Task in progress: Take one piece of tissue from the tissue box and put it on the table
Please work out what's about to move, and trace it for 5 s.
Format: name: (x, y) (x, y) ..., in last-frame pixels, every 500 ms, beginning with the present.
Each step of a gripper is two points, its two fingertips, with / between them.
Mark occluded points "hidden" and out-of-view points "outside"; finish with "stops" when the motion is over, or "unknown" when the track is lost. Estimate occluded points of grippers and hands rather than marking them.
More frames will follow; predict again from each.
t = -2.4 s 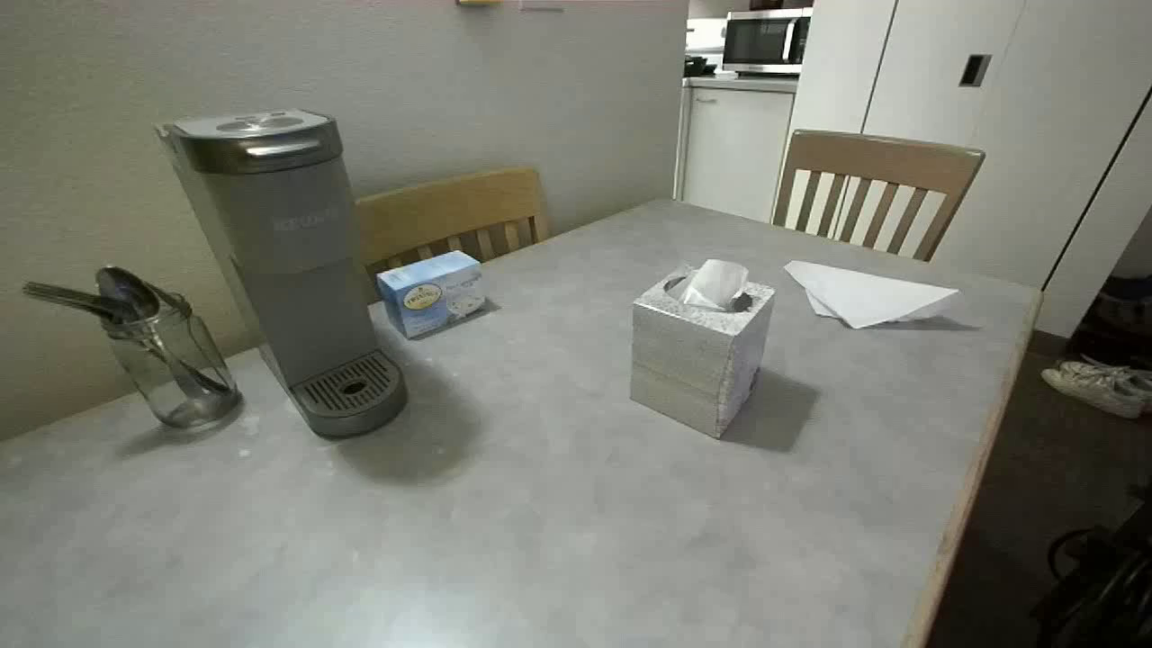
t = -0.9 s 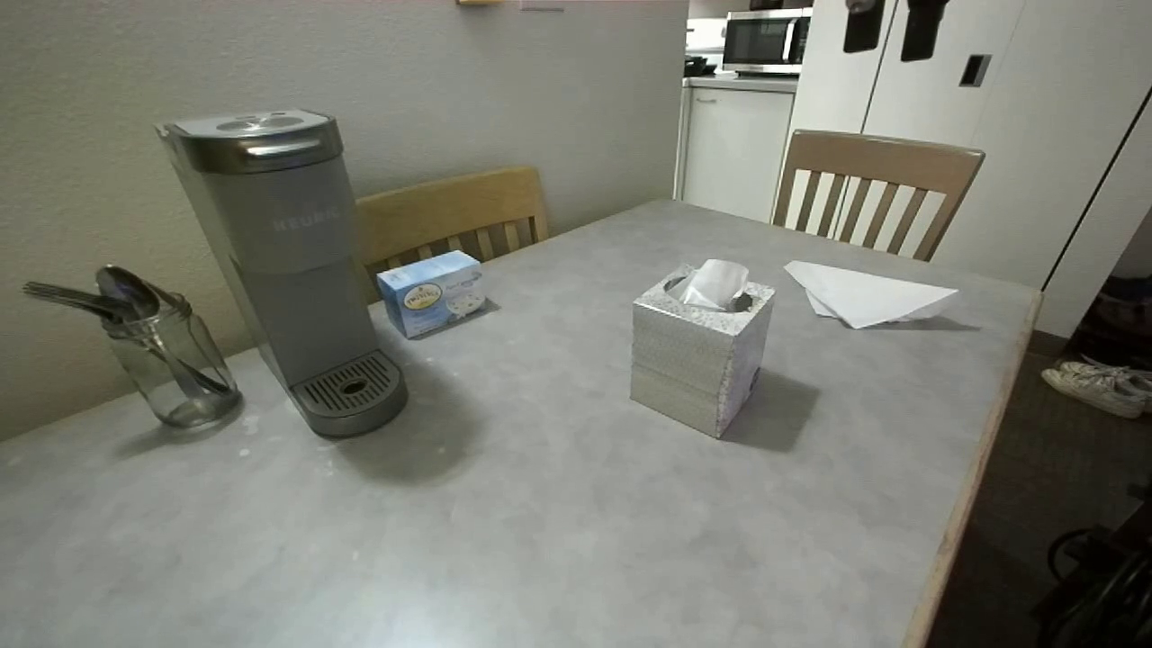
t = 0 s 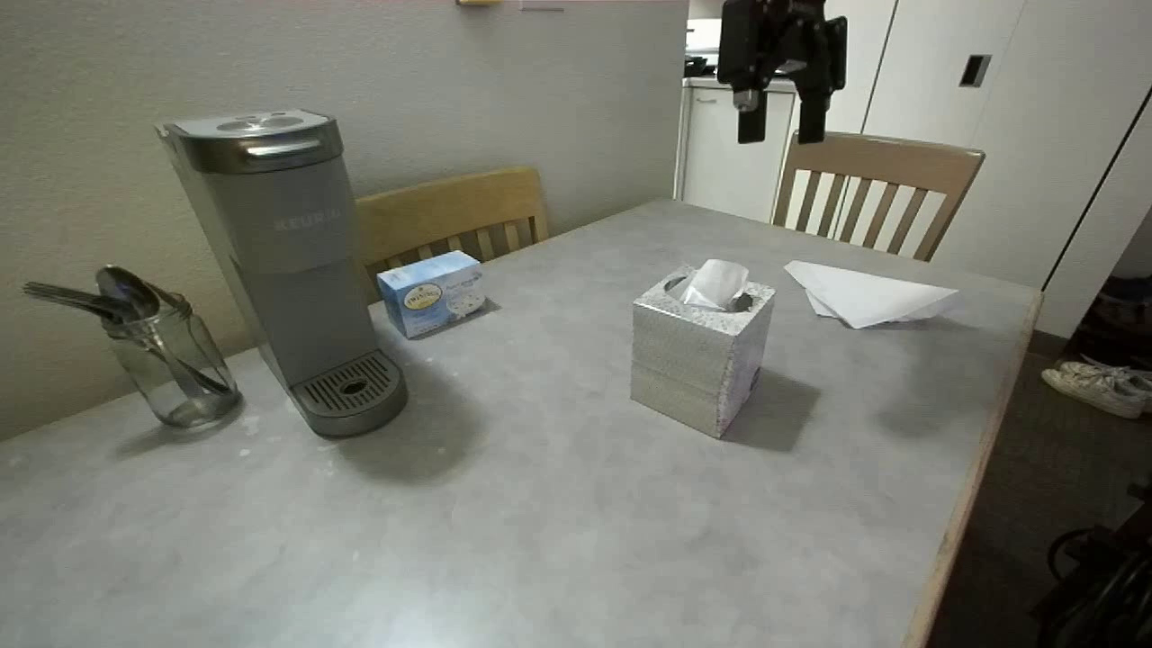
gripper: (807, 143)/(755, 143) (799, 146)/(746, 146) (793, 176)/(730, 177) (783, 242)/(721, 252) (785, 269)/(723, 291) (777, 262)/(713, 286) (764, 279)/(728, 292) (746, 289)/(745, 289) (759, 284)/(731, 294) (769, 258)/(713, 277) (756, 260)/(699, 278)

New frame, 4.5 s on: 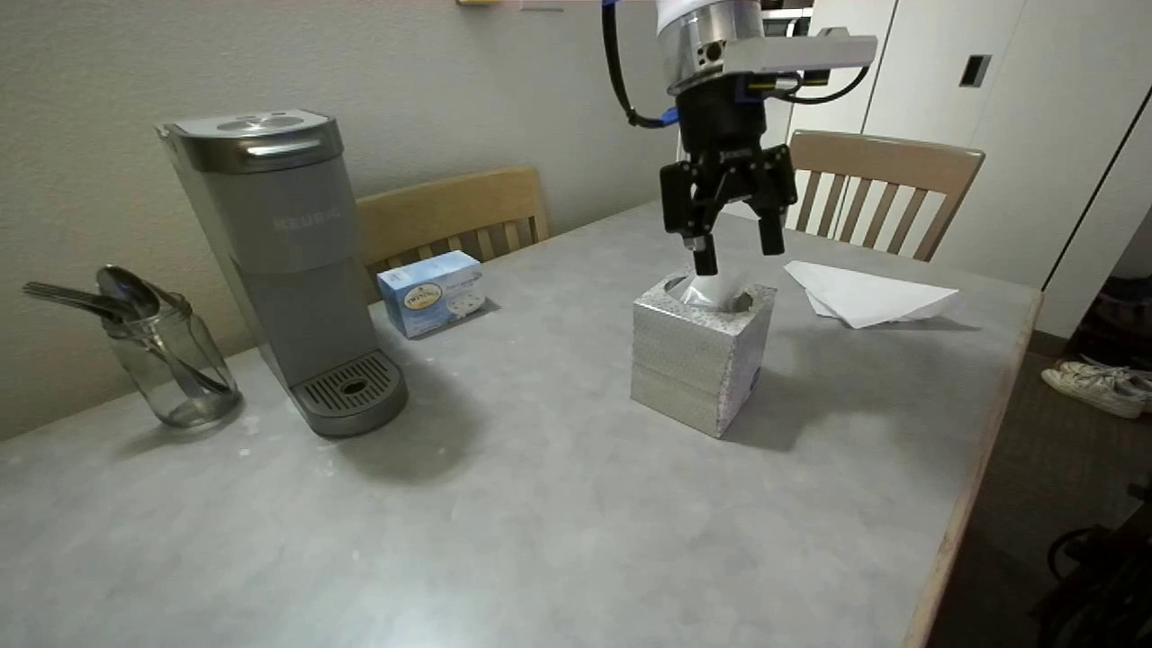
white tissue: (715, 284) (715, 284) (715, 286) (713, 290) (707, 285) (707, 259) (708, 229) (709, 198) (706, 141) (717, 101) (748, 108)
gripper: (769, 256)/(711, 275) (755, 261)/(699, 280) (738, 284)/(707, 295) (724, 292)/(722, 292) (720, 277)/(719, 278) (719, 238)/(719, 238) (713, 176)/(713, 176) (722, 97)/(721, 98) (728, 22)/(728, 22) outside outside

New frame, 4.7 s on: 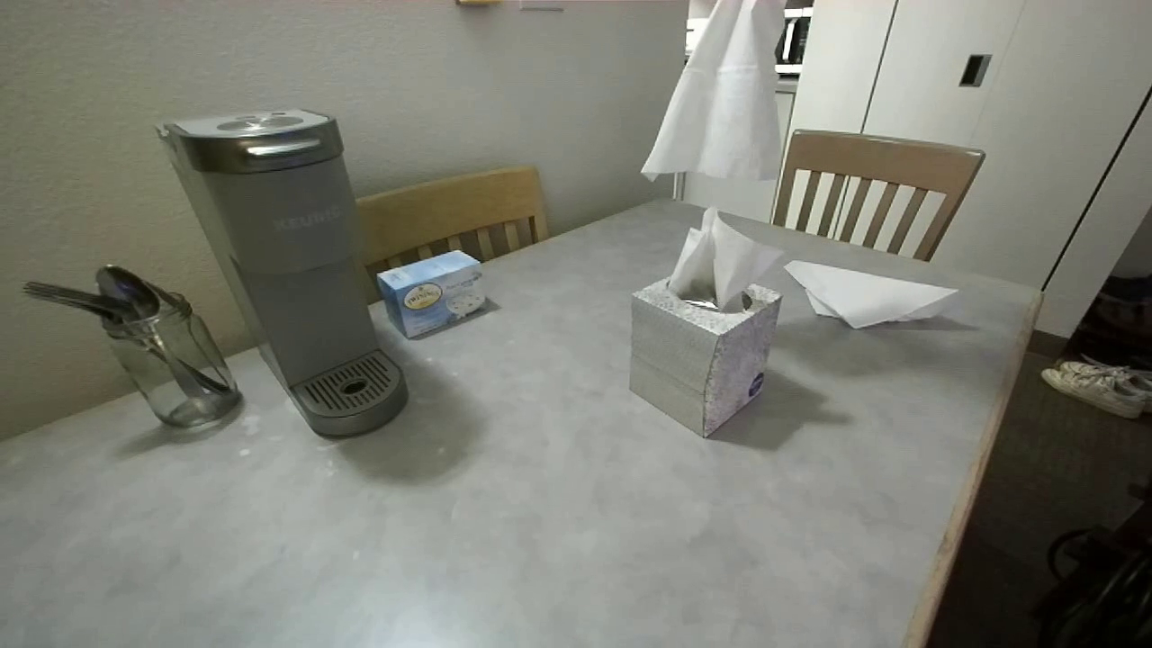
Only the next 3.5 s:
white tissue: (722, 90) (762, 118) (801, 146) (820, 194) (823, 257) (830, 285) stops
gripper: outside outside (863, 26)/(863, 27) (853, 130)/(853, 130) (860, 210)/(860, 210) (878, 259)/(878, 259) (879, 255)/(874, 261) (887, 190)/(870, 202)

